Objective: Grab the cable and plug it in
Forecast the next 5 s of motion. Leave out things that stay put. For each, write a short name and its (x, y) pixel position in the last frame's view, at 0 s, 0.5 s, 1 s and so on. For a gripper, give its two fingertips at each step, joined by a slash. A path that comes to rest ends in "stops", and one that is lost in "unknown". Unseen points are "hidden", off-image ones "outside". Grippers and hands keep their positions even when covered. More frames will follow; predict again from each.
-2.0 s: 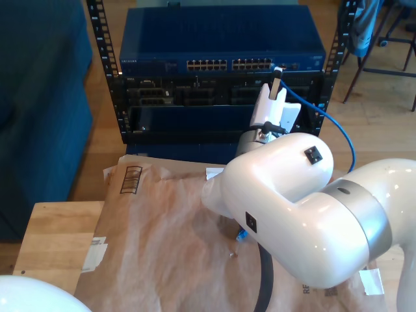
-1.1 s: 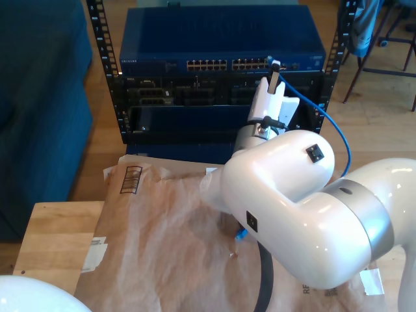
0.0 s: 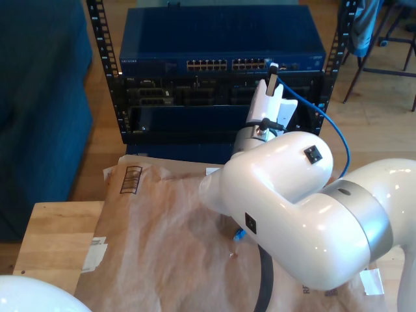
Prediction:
blue ethernet cable: (348, 158) (348, 158) (350, 158) (347, 158) (345, 157) (341, 160) (334, 166) (331, 168) stops
robot's right gripper: (272, 70)/(271, 73) (272, 70)/(271, 73) (274, 70)/(273, 73) (271, 67)/(270, 71) (267, 66)/(266, 70) (267, 64)/(264, 76) (271, 58)/(265, 80) (314, 56)/(308, 96) outside outside outside

